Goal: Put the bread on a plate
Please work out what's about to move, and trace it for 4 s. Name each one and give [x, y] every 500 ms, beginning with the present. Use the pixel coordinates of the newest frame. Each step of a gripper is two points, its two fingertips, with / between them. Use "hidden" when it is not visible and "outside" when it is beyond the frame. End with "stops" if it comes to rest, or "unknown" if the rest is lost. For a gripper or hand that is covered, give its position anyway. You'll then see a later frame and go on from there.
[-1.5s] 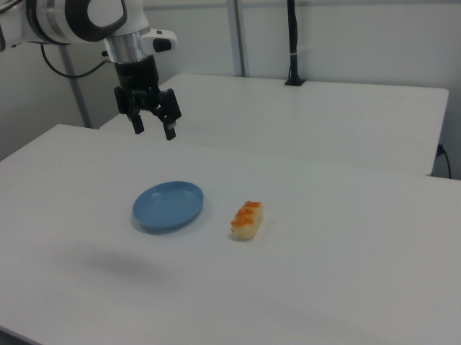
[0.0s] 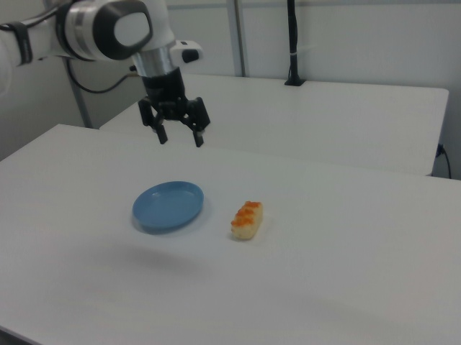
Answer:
bread roll with orange topping: [247, 220] [247, 220] [246, 218] [244, 214] [242, 211] [215, 201] [179, 192] [175, 196] [171, 201]
gripper: [200, 145]/[167, 143] [236, 168]/[203, 166] [248, 198]/[217, 195] [258, 221]/[229, 216] [252, 221]/[240, 219] [224, 199]/[212, 197] [179, 199]/[168, 196] [176, 203]/[164, 199] [181, 197]/[161, 191]

